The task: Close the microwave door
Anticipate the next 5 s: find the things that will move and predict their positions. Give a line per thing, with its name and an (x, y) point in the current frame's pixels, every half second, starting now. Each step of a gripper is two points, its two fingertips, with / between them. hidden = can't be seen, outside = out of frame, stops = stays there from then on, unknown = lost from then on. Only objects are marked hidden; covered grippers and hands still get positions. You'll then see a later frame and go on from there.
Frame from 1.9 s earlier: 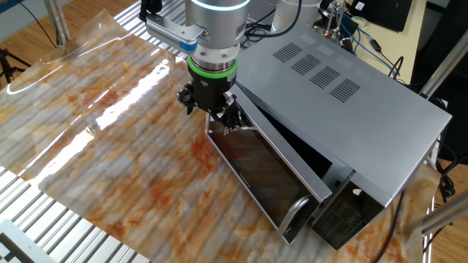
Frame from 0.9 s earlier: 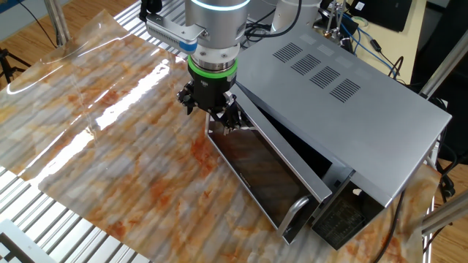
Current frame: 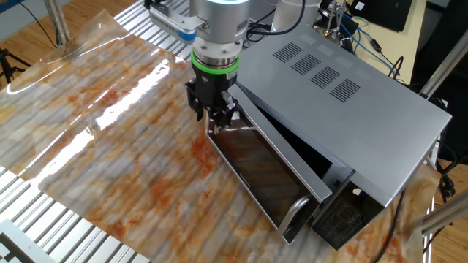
gripper: (217, 130)/(200, 118) (209, 127)/(207, 125) (208, 126)/(208, 126) (205, 131)/(205, 131) (201, 141)/(201, 141) (199, 144)/(199, 144) (200, 143)/(200, 143) (199, 144)/(199, 144) (200, 145)/(200, 145) (207, 159)/(207, 159) (219, 168)/(219, 168)

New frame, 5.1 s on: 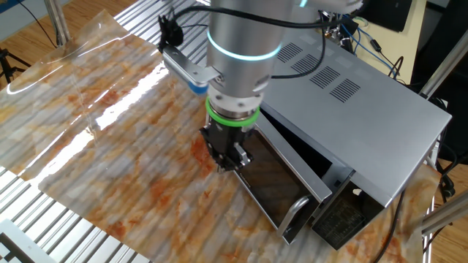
microwave door with dark glass: (260, 158) (260, 158) (260, 158) (261, 158) (263, 156) (266, 153) (268, 151) stops
gripper: (222, 169)/(222, 169) (232, 176)/(232, 176) (236, 177)/(236, 177) (247, 170)/(247, 170) (254, 164)/(254, 164) (256, 158)/(256, 158) (257, 153)/(257, 153) (258, 151)/(258, 151) (258, 149)/(258, 149) (258, 147)/(258, 147) (250, 160)/(250, 160)

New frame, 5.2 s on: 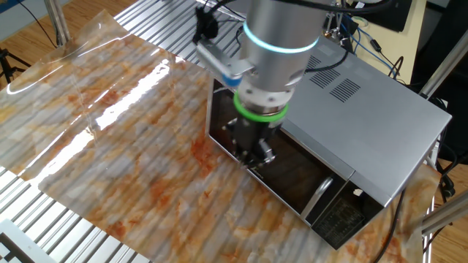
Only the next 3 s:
gripper: (244, 166)/(244, 166) (215, 181)/(215, 181) (183, 174)/(183, 174) (152, 156)/(152, 156) (139, 150)/(137, 149) (142, 152)/(131, 146) (142, 153)/(128, 145)

